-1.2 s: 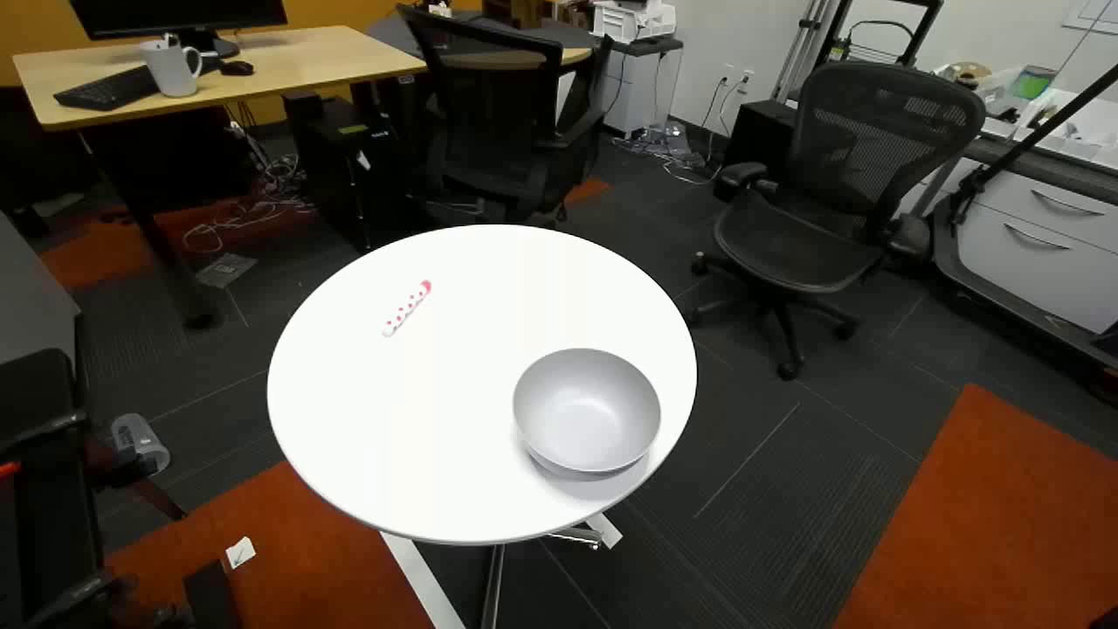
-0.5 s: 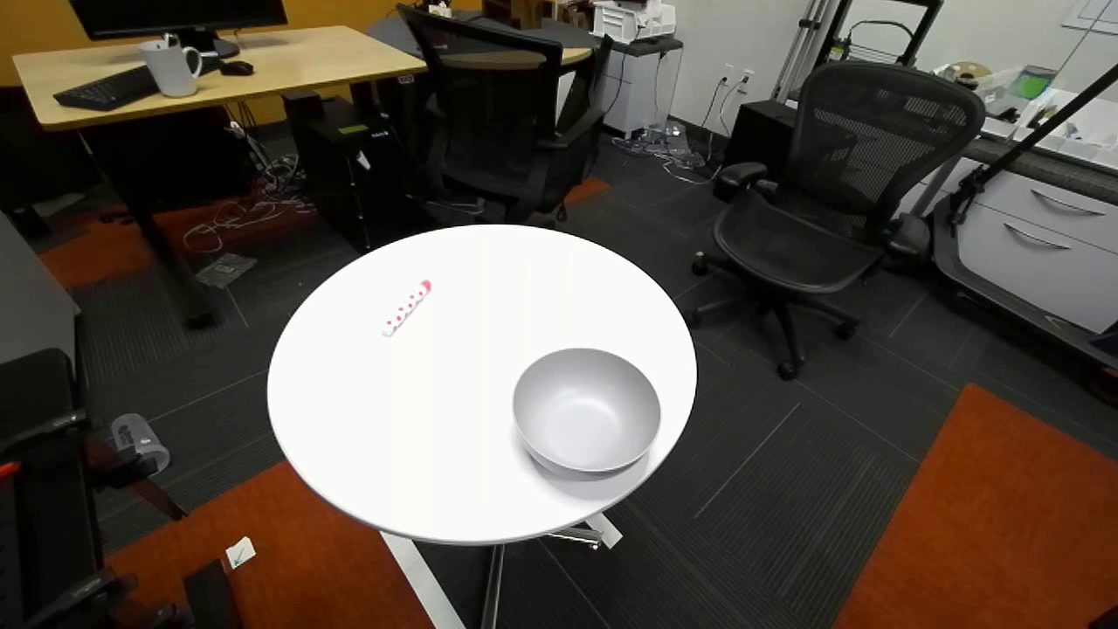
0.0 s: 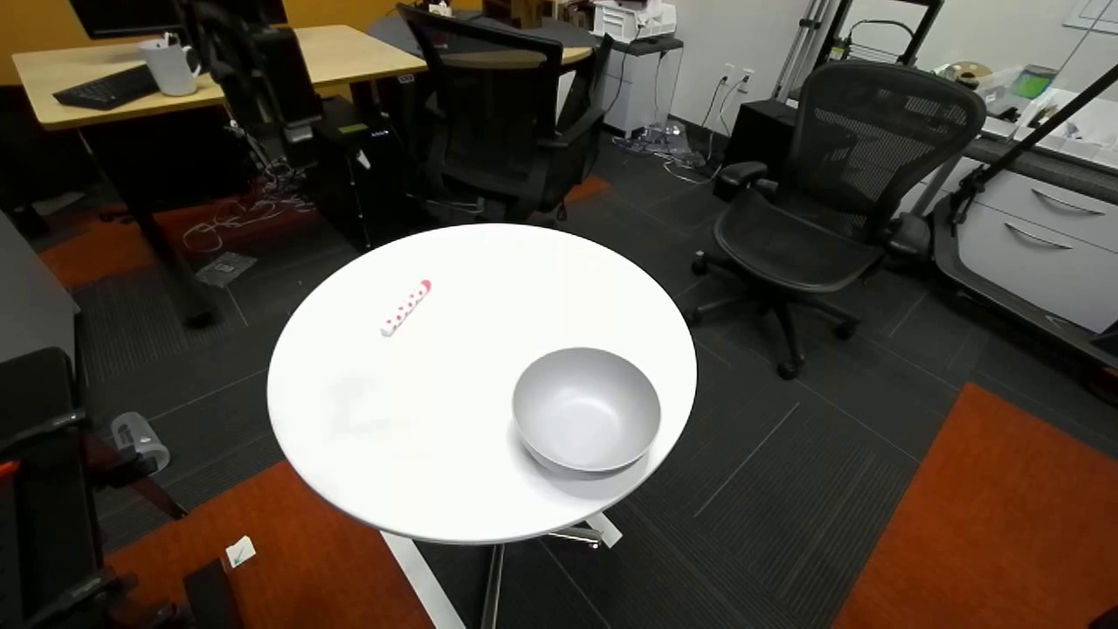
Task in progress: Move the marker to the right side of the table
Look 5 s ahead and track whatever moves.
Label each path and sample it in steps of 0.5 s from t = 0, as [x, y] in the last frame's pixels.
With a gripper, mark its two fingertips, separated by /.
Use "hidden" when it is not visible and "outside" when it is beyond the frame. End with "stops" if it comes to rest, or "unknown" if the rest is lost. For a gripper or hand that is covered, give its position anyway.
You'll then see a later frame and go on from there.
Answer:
white marker with pink dots and cap: [407, 308] [407, 308] [407, 308] [407, 308] [407, 308] [412, 311] [422, 291] [427, 256] [408, 292] [400, 358] [407, 421]
gripper: [309, 164]/[259, 128] [400, 243]/[350, 215] [430, 271]/[383, 248] [443, 293]/[397, 273] [447, 309]/[403, 290] [439, 309]/[420, 300] [439, 296]/[430, 292] [454, 243]/[446, 238] [438, 288]/[435, 279] [412, 377]/[416, 364] [425, 435]/[432, 421]

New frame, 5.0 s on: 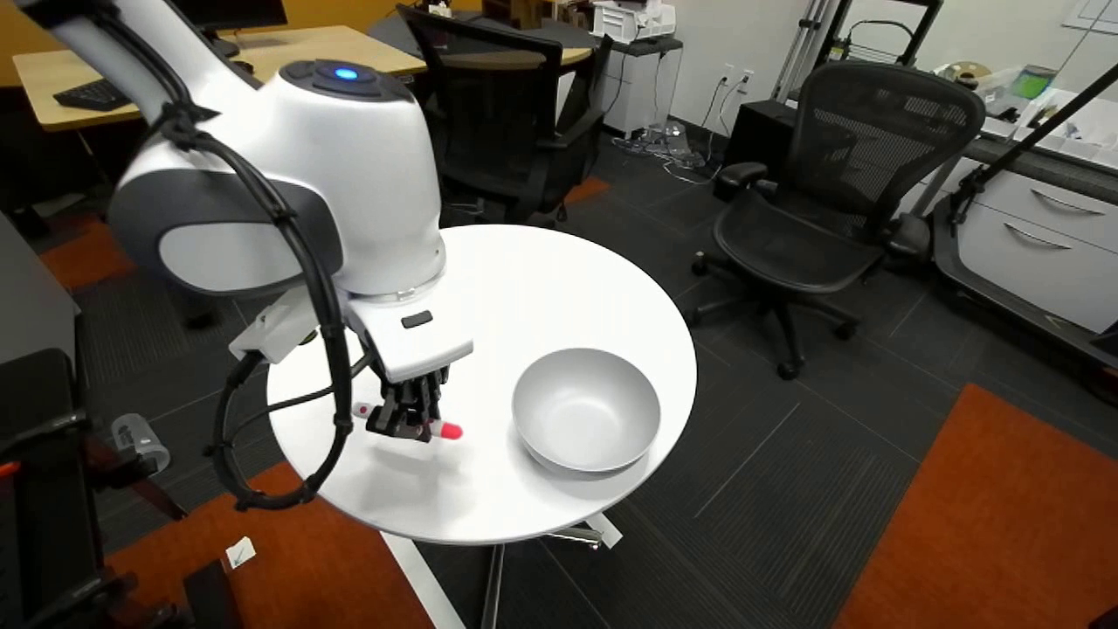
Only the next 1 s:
white marker with pink dots and cap: [407, 421] [404, 440] [402, 460]
gripper: [425, 435]/[432, 421] [417, 456]/[425, 442] [412, 465]/[439, 417]

